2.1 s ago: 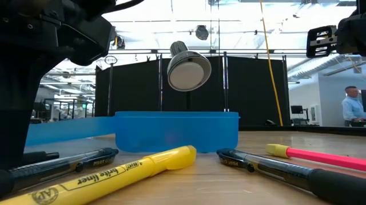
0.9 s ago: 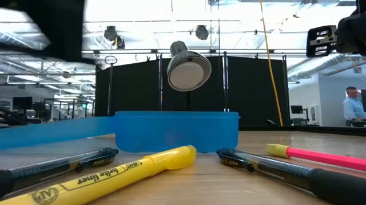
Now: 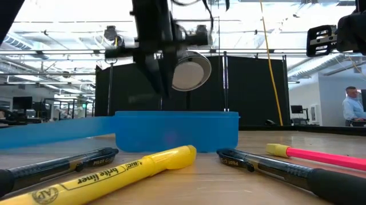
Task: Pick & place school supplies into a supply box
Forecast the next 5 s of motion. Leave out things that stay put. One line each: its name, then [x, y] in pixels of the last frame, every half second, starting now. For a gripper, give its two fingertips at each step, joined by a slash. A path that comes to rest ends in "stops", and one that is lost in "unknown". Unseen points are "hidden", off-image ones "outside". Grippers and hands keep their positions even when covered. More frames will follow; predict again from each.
black marker: [153, 97] [152, 118] [150, 136] hidden hidden hidden hidden hidden hidden hidden hidden
robot's left gripper: [163, 99]/[167, 99] [158, 124]/[163, 124] [156, 131]/[167, 130] [170, 62]/[182, 57] outside [98, 11]/[98, 10] [120, 31]/[120, 31] [92, 34]/[92, 34] [100, 48]/[100, 48] [109, 59]/[109, 59] [112, 65]/[112, 65]
robot's right gripper: [344, 16]/[344, 16] [344, 18]/[344, 18] [344, 18]/[344, 18] [344, 18]/[344, 18] [344, 17]/[344, 17] [341, 5]/[341, 5] [330, 18]/[330, 18] [309, 25]/[309, 25] outside [262, 95]/[262, 95] [261, 96]/[266, 100]

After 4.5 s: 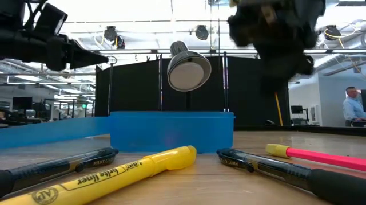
pink pencil with yellow eraser: [321, 157] [321, 157] [321, 157] [321, 157] [321, 157] [321, 157] [321, 157] [322, 155] [316, 100] [256, 17] [174, 41]
robot's left gripper: [109, 59]/[109, 59] [112, 65]/[112, 65] [116, 63]/[116, 63] [117, 63]/[117, 64] [117, 66]/[117, 66] [117, 66]/[117, 66] [117, 68]/[117, 68] [117, 68]/[117, 68] [117, 69]/[117, 69] [117, 70]/[117, 70] [116, 74]/[116, 74]
robot's right gripper: [262, 95]/[262, 95] [261, 96]/[266, 100] [251, 81]/[265, 95] [222, 51]/[234, 67] [280, 90]/[286, 94] [269, 105]/[283, 109] [281, 150]/[294, 149] [284, 161]/[288, 159] [267, 97]/[268, 97] [208, 9]/[209, 10] [170, 40]/[171, 41]

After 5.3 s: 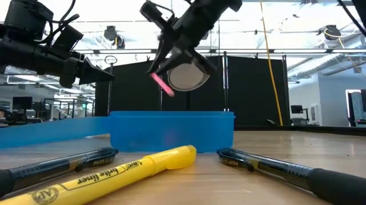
pink pencil with yellow eraser: [162, 84] [168, 112] [181, 126] [187, 127] [180, 124] [175, 135] stops
robot's left gripper: [115, 77]/[115, 78] [113, 80]/[113, 80] [113, 79]/[113, 79] [113, 79]/[113, 79] [113, 79]/[114, 79] [113, 81]/[113, 81] [114, 76]/[115, 76] [105, 45]/[105, 45] outside [124, 12]/[124, 12] [111, 0]/[111, 0]
robot's right gripper: [158, 70]/[159, 71] [162, 92]/[164, 93] [173, 115]/[174, 116] [163, 101]/[172, 108] [174, 91]/[184, 97] [198, 20]/[198, 21] [243, 59]/[243, 59] [248, 58]/[248, 58] [272, 59]/[272, 59] [274, 54]/[274, 54] [290, 63]/[290, 63]

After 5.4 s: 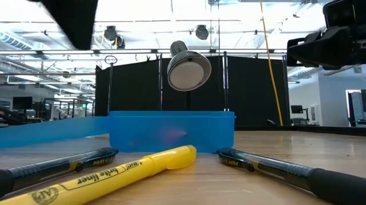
yellow highlighter: [103, 180] [103, 180] [103, 180] [103, 180] [103, 180] [103, 180] [103, 180] [115, 180] [127, 179] [136, 179] [136, 179]
robot's left gripper: [84, 54]/[84, 54] [121, 41]/[139, 29] [71, 133]/[117, 129] [88, 133]/[132, 131] [81, 157]/[126, 161] [69, 198]/outside outside [47, 136]/[53, 138] [113, 21]/[114, 20] outside outside
robot's right gripper: [289, 54]/[289, 54] [288, 49]/[288, 49] [288, 51]/[288, 51] [288, 50]/[288, 50] [288, 49]/[288, 49] [288, 51]/[288, 51] [288, 51]/[288, 51] [288, 50]/[288, 50] [289, 50]/[289, 50] [288, 50]/[288, 50] [288, 45]/[288, 45]

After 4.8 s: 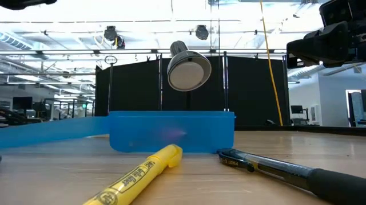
pink pencil with yellow eraser: [175, 135] [175, 135] [175, 135] [175, 135] [175, 135] [175, 135] [171, 136] [168, 136] stops
black Pilot gel pen: hidden hidden [28, 163] [28, 163] [37, 164] [46, 163] [50, 162] [52, 161] [53, 160] [52, 160] [61, 163]
robot's left gripper: outside outside/[40, 146] outside/[33, 182] [28, 171]/[61, 181] outside [79, 193]/[85, 195] [88, 149]/[89, 149] [92, 147]/[98, 148] [113, 150]/[129, 152] [84, 194]/[94, 199] [114, 178]/[118, 179]

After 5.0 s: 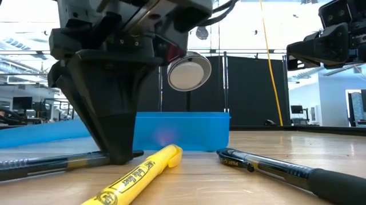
black Pilot gel pen: [62, 163] [54, 161] [51, 159] [53, 159] [59, 159] [68, 161] stops
robot's left gripper: [116, 172]/[120, 174] [111, 144]/[111, 144] [70, 146]/[75, 149] [61, 172]/[69, 178] outside [118, 152]/[118, 152] [111, 150]/[111, 150] [113, 98]/[114, 97] [146, 3]/[146, 2] outside [62, 19]/[59, 18]
robot's right gripper: [289, 53]/[289, 53] [288, 52]/[288, 52] [288, 52]/[288, 52] [288, 52]/[288, 52] [288, 52]/[288, 52] [288, 51]/[288, 51] [288, 51]/[288, 51] [288, 52]/[288, 52] [295, 46]/[295, 46] outside outside

